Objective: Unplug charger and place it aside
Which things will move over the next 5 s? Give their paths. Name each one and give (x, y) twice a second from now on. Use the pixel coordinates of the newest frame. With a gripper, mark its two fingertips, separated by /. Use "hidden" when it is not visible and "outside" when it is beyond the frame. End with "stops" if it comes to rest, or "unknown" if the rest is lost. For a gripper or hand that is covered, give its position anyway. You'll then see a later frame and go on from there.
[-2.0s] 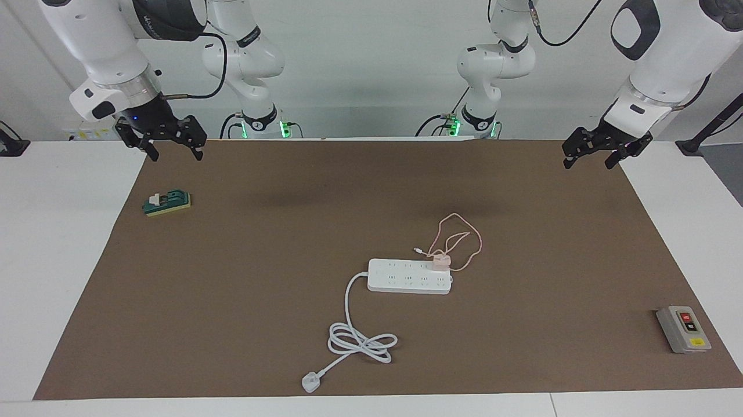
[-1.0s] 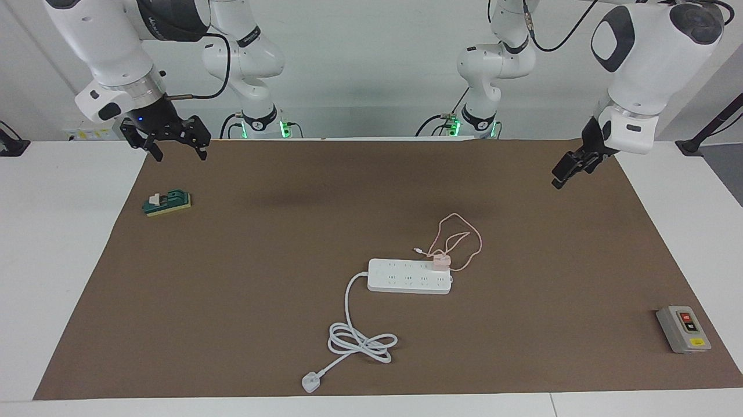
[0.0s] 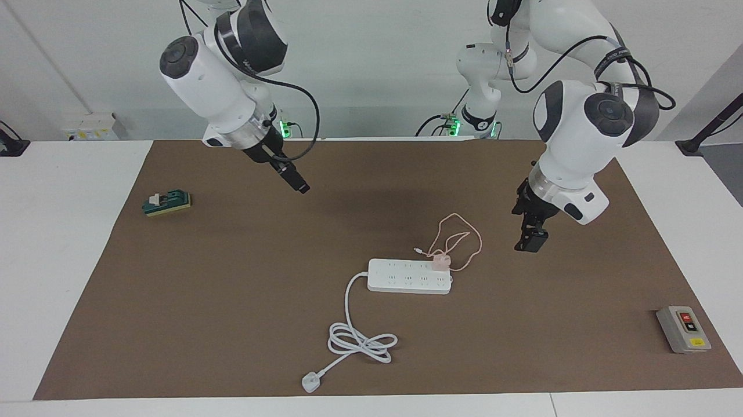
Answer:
robot's left gripper: (521, 248)/(517, 215) (474, 276)/(468, 243) (448, 282)/(446, 250) (448, 276)/(447, 244) (447, 277)/(445, 246) (444, 273)/(443, 253) stops
robot's right gripper: (288, 168)/(305, 189) (324, 200)/(333, 226) (348, 224)/(352, 252) (363, 236)/(370, 265) (367, 249)/(373, 277) (372, 256)/(378, 285) (374, 260)/(380, 288) stops

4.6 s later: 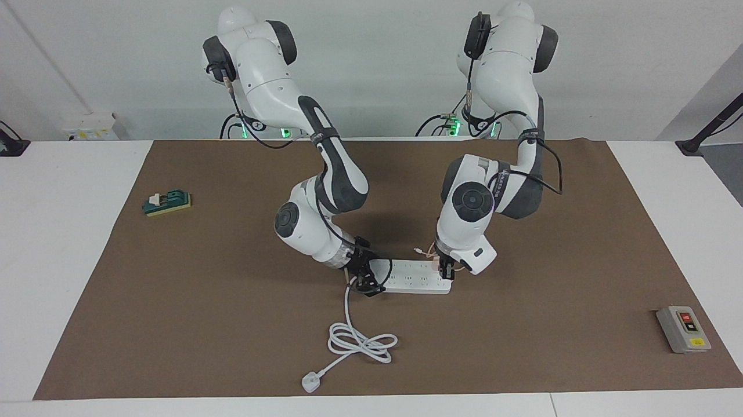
pink charger with cable: (441, 262) (446, 243) (458, 231) (495, 225) (568, 203) (591, 187) (575, 189) (544, 198) (524, 203) (524, 208) (531, 213)
robot's left gripper: (443, 270)/(443, 259) (444, 266)/(444, 255) (455, 235)/(456, 224) (491, 226)/(497, 216) (566, 205)/(575, 198) (601, 180)/(611, 178) (576, 187)/(583, 189) (544, 198)/(549, 200) (520, 203)/(525, 207) (523, 203)/(527, 207) (527, 196)/(539, 209)
robot's right gripper: (377, 261)/(382, 288) (377, 261)/(382, 288) (377, 261)/(382, 289) (376, 260)/(384, 287) (330, 249)/(348, 272) (255, 215)/(282, 229) (209, 189)/(245, 195) (207, 156)/(244, 161) (190, 156)/(231, 156) (178, 167)/(220, 166) (169, 164)/(211, 161)

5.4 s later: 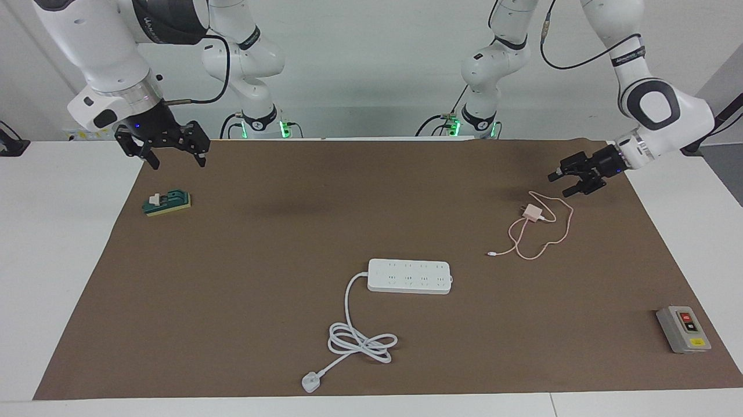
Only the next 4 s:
robot's left gripper: (551, 180)/(564, 194) (590, 145)/(613, 154) (601, 137)/(628, 129) (601, 156)/(630, 144) (602, 159)/(631, 146) (593, 157)/(623, 147) (579, 158)/(614, 152) (574, 159)/(610, 156) (569, 159)/(606, 157)

